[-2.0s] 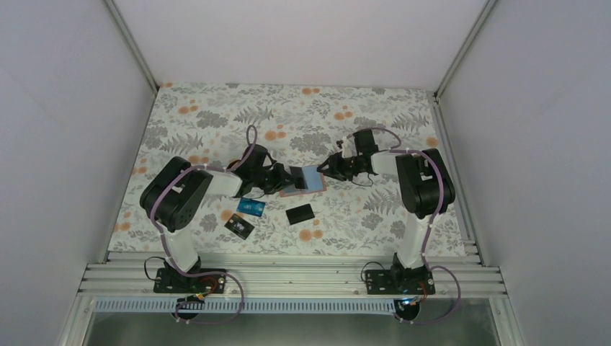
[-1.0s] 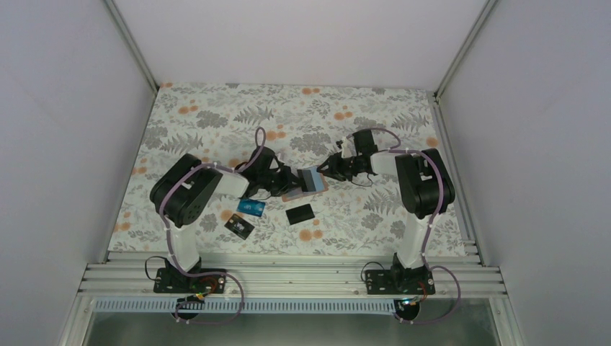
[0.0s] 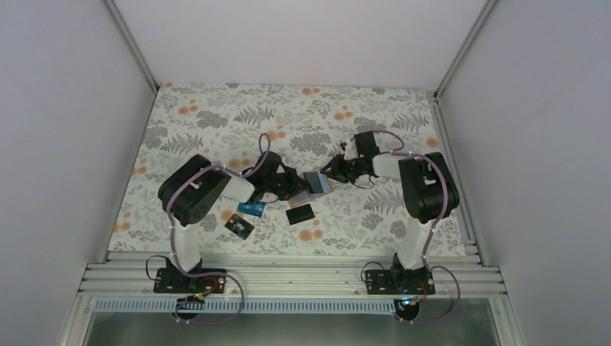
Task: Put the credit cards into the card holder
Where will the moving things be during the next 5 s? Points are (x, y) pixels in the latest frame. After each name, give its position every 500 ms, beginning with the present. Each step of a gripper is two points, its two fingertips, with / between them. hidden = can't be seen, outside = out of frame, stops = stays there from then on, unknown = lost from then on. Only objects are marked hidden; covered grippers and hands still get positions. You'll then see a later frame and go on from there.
brown card holder: (309, 187) (313, 189) (316, 194) (313, 197) (311, 199) (309, 200) (309, 200) (309, 200) (309, 200) (308, 199) (302, 195)
robot's left gripper: (310, 186)/(310, 186) (315, 189)/(316, 189) (320, 194)/(324, 190) (317, 195)/(333, 182) (308, 199)/(329, 185) (293, 197)/(318, 187) (279, 202)/(305, 196) (279, 200)/(296, 197) (283, 200)/(287, 199) (284, 196)/(284, 196) (285, 187)/(285, 187)
robot's right gripper: (321, 172)/(326, 175) (323, 172)/(328, 176) (324, 172)/(328, 175) (323, 172)/(328, 176) (323, 173)/(328, 177) (322, 173)/(327, 177) (322, 173)/(327, 176) (322, 176)/(328, 180) (325, 181)/(331, 184) (322, 186)/(334, 191) (318, 190)/(327, 195)

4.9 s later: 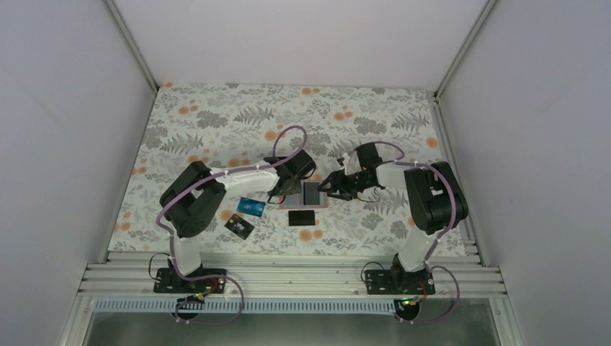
robot's right gripper: (318, 189)/(327, 195) (317, 190)/(325, 196) (310, 187)/(317, 192) (300, 184)/(308, 188) (287, 185)/(295, 189) (284, 186)/(292, 189) (288, 185)/(294, 188) (292, 189)/(295, 190) (294, 191)/(295, 191) stops

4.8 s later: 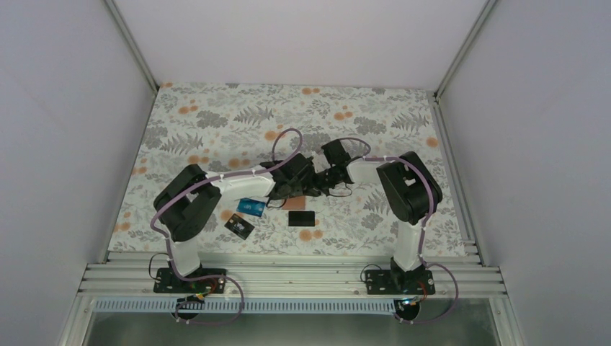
robot's left gripper: (289, 189)/(289, 189) (290, 188)/(290, 188) (291, 188)/(293, 188) (285, 181)/(299, 178) (284, 178)/(288, 178) stops

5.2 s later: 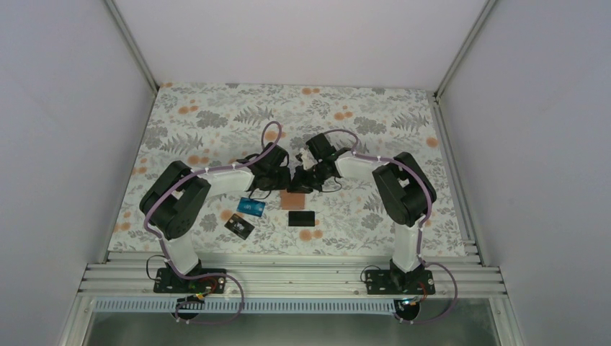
brown card holder: (292, 196) (293, 196) (293, 196) (294, 196) (295, 195) (295, 195) (295, 195) (295, 195) (298, 197) (302, 198) (307, 200)
robot's right gripper: (288, 191)/(289, 191) (289, 192)/(290, 192) (290, 192)/(291, 192) (292, 193)/(293, 193) (293, 193)/(294, 193) (295, 195)/(295, 196) (296, 197)/(296, 197) (294, 194)/(295, 194) (297, 194)/(298, 195) (295, 194)/(302, 196) (301, 195)/(308, 197)

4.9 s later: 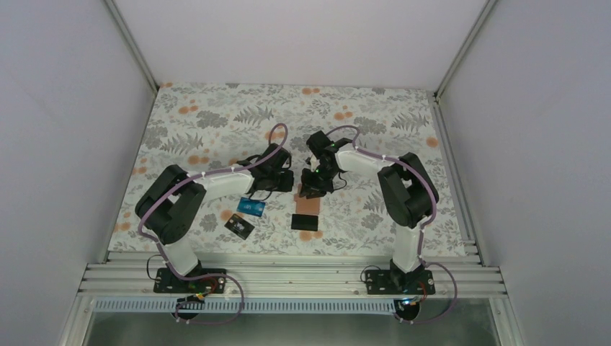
robot's left gripper: (289, 183)/(291, 183) (305, 176)/(308, 177) (307, 180)/(310, 180) (303, 177)/(305, 177) (291, 183)/(293, 184) (293, 186)/(295, 187) (294, 185)/(296, 186) (294, 186)/(296, 186) (295, 185)/(297, 186) (300, 186)/(303, 186) (301, 186)/(303, 186)

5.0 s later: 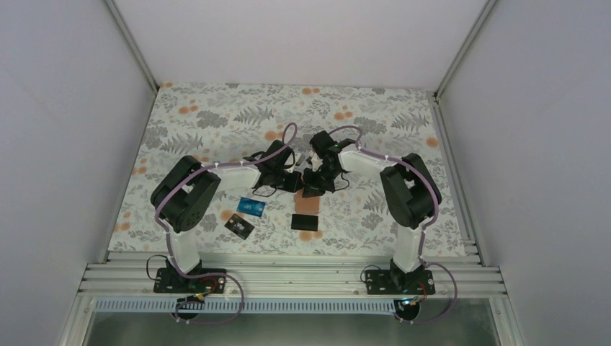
robot's left gripper: (301, 186)/(303, 186) (301, 186)/(303, 186) (301, 186)/(303, 186) (301, 186)/(303, 186) (301, 186)/(303, 186) (291, 169)/(300, 171) (242, 112)/(276, 116) (191, 144)/(227, 148) (171, 159)/(203, 156) (172, 155)/(203, 151) (179, 149)/(210, 148)
robot's right gripper: (304, 195)/(305, 195) (305, 193)/(306, 194) (306, 195)/(307, 196) (306, 196)/(308, 196) (308, 198)/(309, 198) (297, 178)/(321, 183) (325, 108)/(357, 106) (360, 148)/(392, 145) (374, 161)/(403, 161) (378, 147)/(406, 148) (375, 147)/(403, 146)

